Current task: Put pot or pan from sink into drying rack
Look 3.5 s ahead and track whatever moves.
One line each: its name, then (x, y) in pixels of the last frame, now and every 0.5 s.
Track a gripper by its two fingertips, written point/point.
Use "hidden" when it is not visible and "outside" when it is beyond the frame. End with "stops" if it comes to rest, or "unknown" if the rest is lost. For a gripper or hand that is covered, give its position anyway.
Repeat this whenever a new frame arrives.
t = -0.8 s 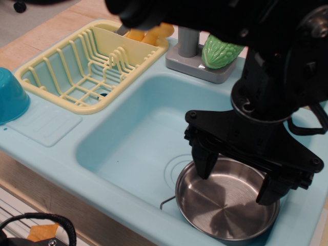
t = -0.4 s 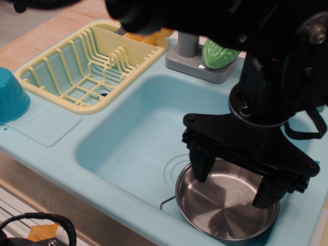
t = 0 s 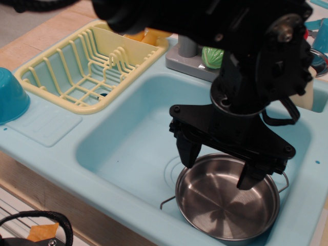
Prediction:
steel pot with two handles: (227, 198) (227, 198) (226, 198) (212, 173) (188, 133) (160, 89) (125, 59) (93, 50)
black robot gripper: (189, 167)/(243, 188) (184, 174)/(221, 190) (178, 182)/(198, 192) (163, 161)/(175, 169) (141, 122)/(152, 129) (115, 79)/(125, 84) (81, 49)/(93, 54) (51, 44)/(62, 49)

